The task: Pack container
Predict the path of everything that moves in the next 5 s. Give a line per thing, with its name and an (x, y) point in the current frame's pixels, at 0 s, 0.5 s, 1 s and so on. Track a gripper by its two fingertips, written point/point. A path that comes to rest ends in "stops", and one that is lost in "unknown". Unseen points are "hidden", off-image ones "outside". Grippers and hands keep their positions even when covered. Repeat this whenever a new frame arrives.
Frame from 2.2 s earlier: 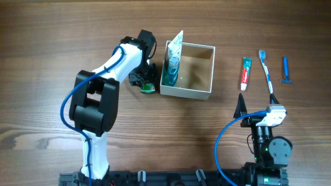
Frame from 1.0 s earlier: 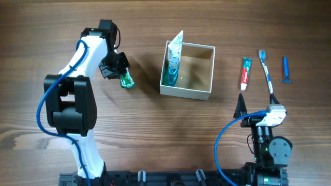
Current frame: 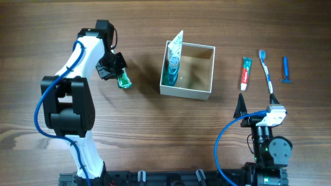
green soap box: (123, 79) (120, 78) (115, 81) (115, 81) (116, 81) (116, 80) (117, 75) (118, 71) (120, 50) (121, 25) (142, 11)
robot's left gripper: (119, 78)/(120, 77) (116, 77)/(117, 76) (107, 80)/(123, 72) (105, 81)/(122, 73) (108, 83)/(123, 76) (108, 84)/(123, 77) (113, 82)/(119, 80) (115, 74)/(118, 73) (111, 56)/(114, 54) (111, 29)/(113, 28) (137, 6)/(140, 6)

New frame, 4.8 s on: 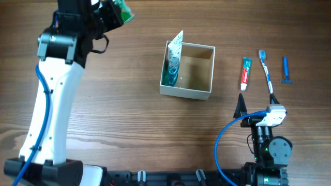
green soap box: (122, 10) (173, 12) (191, 74) (195, 85) stops
robot's left gripper: (118, 10)/(119, 9) (169, 15)/(172, 14) (190, 41)/(196, 41) (187, 44)/(201, 44) (140, 26)/(164, 22) (70, 55)/(98, 42) (64, 63)/(88, 50) stops
robot's right gripper: (242, 94)/(270, 95) (242, 94)/(270, 95) (242, 94)/(270, 95) (242, 94)/(270, 95) (242, 94)/(270, 95) (242, 94)/(270, 95) (242, 94)/(270, 95) (242, 94)/(270, 95) (242, 94)/(270, 95) (247, 90)/(277, 90) (258, 90)/(278, 89)

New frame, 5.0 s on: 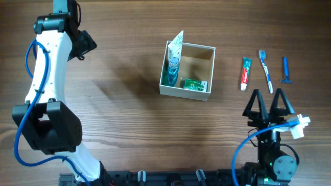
red and teal toothpaste tube: (246, 73) (246, 73) (246, 73) (246, 73) (246, 73) (246, 73) (246, 73) (246, 73) (246, 73) (245, 74) (239, 68)
robot's right gripper: (258, 90)/(278, 89) (259, 92)/(275, 88) (275, 75)/(308, 68) (253, 34)/(282, 41) (238, 50)/(262, 58) (235, 51)/(258, 61) (235, 67)/(259, 74) (232, 74)/(255, 78) (231, 69)/(253, 72) (231, 71)/(254, 74) (240, 73)/(245, 75)

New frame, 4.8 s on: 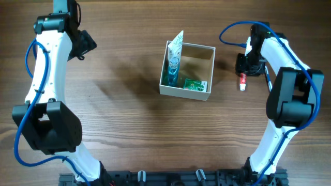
red and teal toothpaste tube: (243, 74) (234, 59) (225, 45) (203, 49) (189, 63) (184, 74) stops
robot's right gripper: (238, 73)/(247, 74) (243, 69)/(246, 69) (232, 39)/(234, 40) (194, 48)/(197, 48) (193, 51)/(206, 51) (228, 46)/(246, 51) (257, 56)/(280, 61) (255, 73)/(277, 75) (250, 81)/(272, 83) (256, 79)/(266, 80) (261, 79)/(261, 79)

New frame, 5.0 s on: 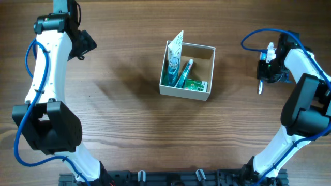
blue and white toothbrush: (262, 72) (257, 30) (211, 31) (201, 58) (196, 72) (191, 73) stops
robot's right gripper: (261, 79)/(261, 79) (258, 34)/(258, 35) (202, 40)/(202, 40) (201, 65)/(202, 65) (199, 66)/(204, 69) (216, 56)/(228, 65) (296, 57)/(322, 70) (296, 62)/(322, 67) (282, 65)/(305, 68) (276, 66)/(297, 69) (280, 69)/(291, 71)

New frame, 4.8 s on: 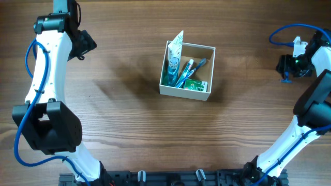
blue disposable razor: (286, 70) (289, 66) (277, 50) (242, 43) (201, 61) (191, 69) stops
robot's right gripper: (278, 69)/(294, 71) (286, 69)/(287, 70) (288, 42)/(289, 42) (227, 49)/(228, 49) (197, 58)/(198, 58) (192, 51)/(207, 64) (232, 48)/(254, 66) (271, 60)/(297, 83) (270, 60)/(296, 82) (266, 60)/(293, 80) (273, 56)/(306, 68)

